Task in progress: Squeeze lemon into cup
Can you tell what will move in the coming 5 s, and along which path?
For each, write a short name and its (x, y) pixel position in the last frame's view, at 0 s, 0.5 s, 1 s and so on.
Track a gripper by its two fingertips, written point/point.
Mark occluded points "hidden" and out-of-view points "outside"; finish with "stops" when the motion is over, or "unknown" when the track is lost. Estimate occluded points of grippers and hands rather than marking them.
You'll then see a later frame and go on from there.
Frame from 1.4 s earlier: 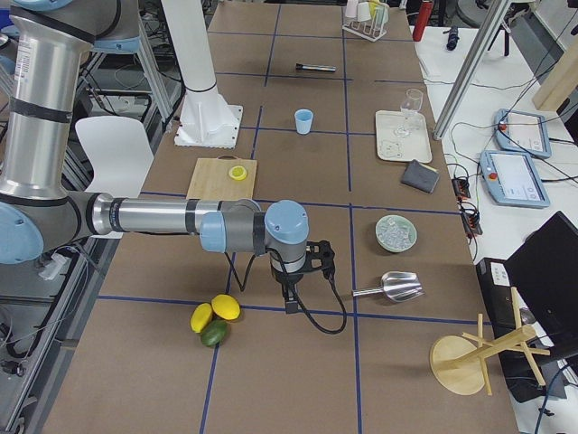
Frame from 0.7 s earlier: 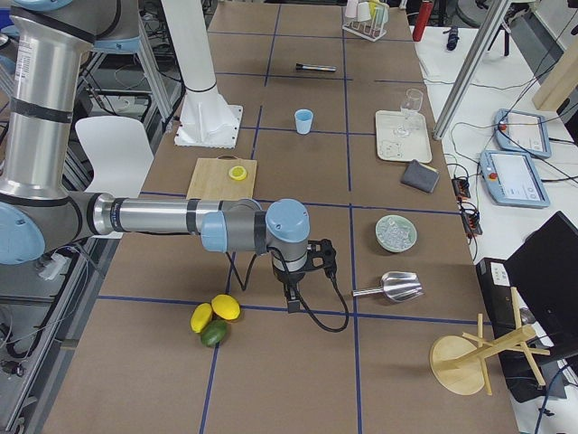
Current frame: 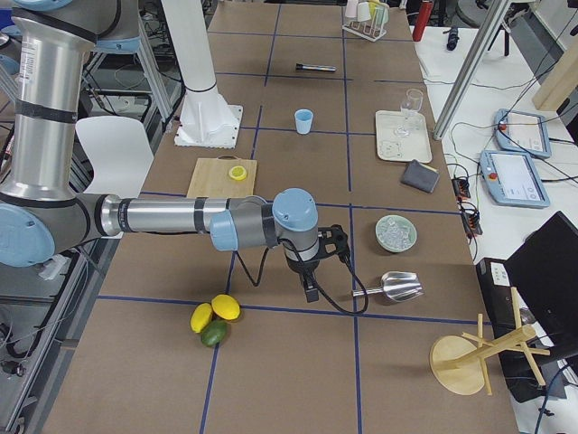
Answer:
robot's right gripper: (303, 266)/(311, 297) (308, 254)/(317, 283) (309, 197)/(320, 220) (286, 159)/(290, 180) (260, 153)/(260, 170) (245, 158)/(242, 175) (242, 164)/(239, 181) stops

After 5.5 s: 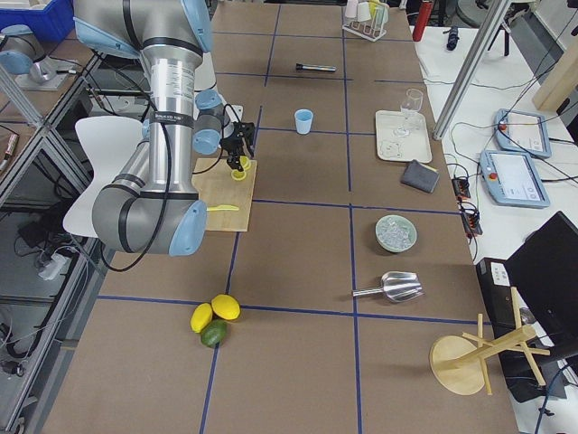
yellow lemon slice: (244, 163) (253, 148) (261, 134) (270, 119) (292, 110) (311, 102) (308, 104) (305, 106) hidden hidden hidden
robot's right gripper: (243, 159)/(241, 171) (248, 150)/(247, 161) (254, 140)/(252, 150) (270, 117)/(268, 127) (298, 103)/(296, 111) (309, 102)/(308, 110) (305, 105)/(303, 113) (302, 107)/(301, 114) (301, 102)/(299, 114) (301, 101)/(300, 113) (313, 105)/(316, 118)

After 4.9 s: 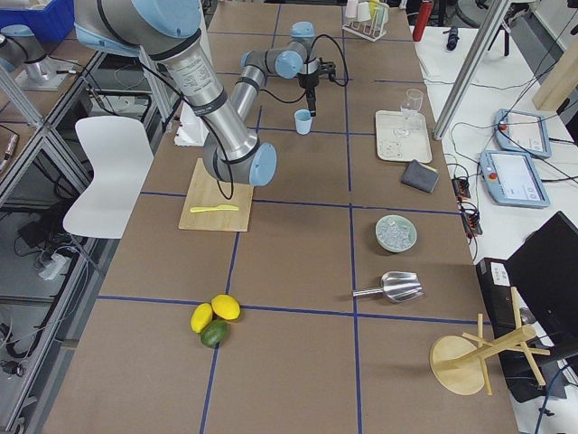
robot's left gripper: outside outside outside outside outside/(331, 5) (335, 26)/(330, 32) (334, 51)/(333, 56) (329, 62)/(328, 68) (326, 68)/(324, 74) stops
robot's right gripper: (311, 103)/(312, 117) (331, 119)/(337, 134) (342, 170)/(346, 188) (346, 214)/(352, 238) (319, 256)/(325, 285) (308, 269)/(313, 299) stops

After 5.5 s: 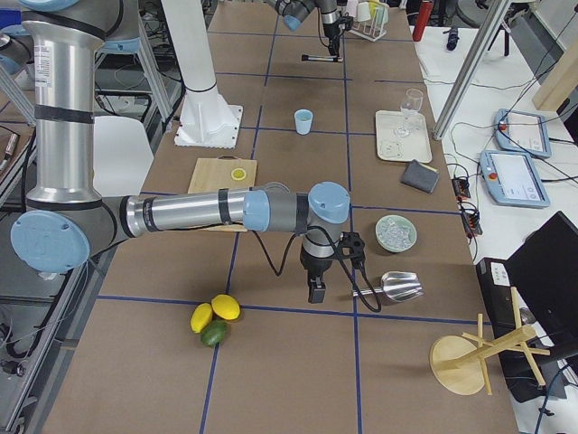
steel muddler with black tip: (322, 59) (343, 49) (347, 45) (342, 44) (336, 46) (325, 67) (313, 89) (311, 94) (309, 99) (318, 92) (328, 82)
robot's left gripper: (333, 62)/(331, 65) (356, 50)/(353, 53) (360, 40)/(356, 43) (355, 27)/(350, 29) (339, 33)/(333, 34) (325, 59)/(319, 59) (319, 75)/(313, 76) (317, 81)/(311, 82) (314, 88)/(308, 89) (315, 81)/(309, 82) (326, 63)/(320, 64)

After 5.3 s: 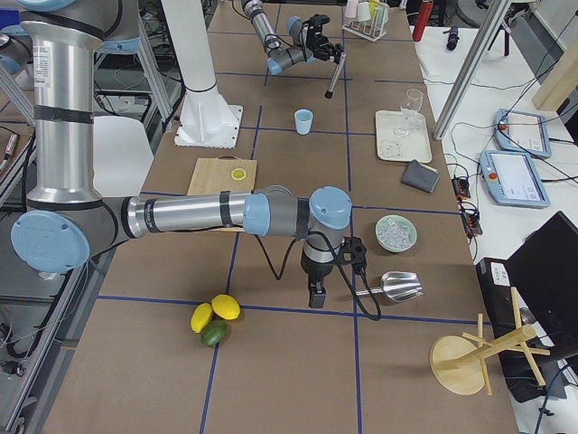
steel muddler with black tip: (335, 76) (338, 64) (342, 52) (339, 46) (330, 43) (324, 48) (320, 56) (315, 64) stops
robot's left gripper: (341, 63)/(336, 65) (355, 69)/(351, 72) (356, 59)/(353, 63) (350, 43)/(347, 47) (339, 45)/(338, 48) (334, 53)/(334, 55) (327, 64)/(327, 67) (323, 70)/(323, 72) (323, 68)/(322, 75) (330, 52)/(328, 61) (341, 4)/(336, 14)

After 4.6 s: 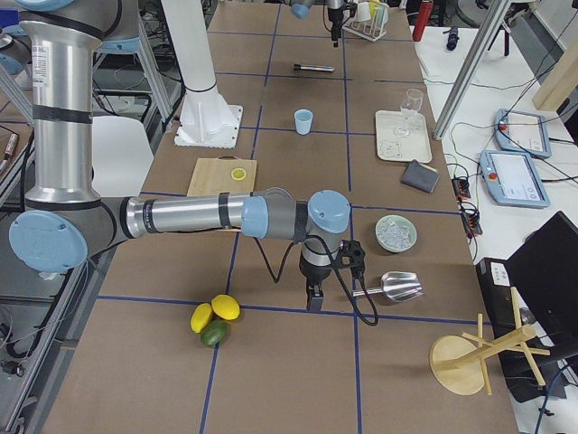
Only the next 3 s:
robot's left gripper: (334, 41)/(331, 50) outside/(333, 3) outside outside outside stops

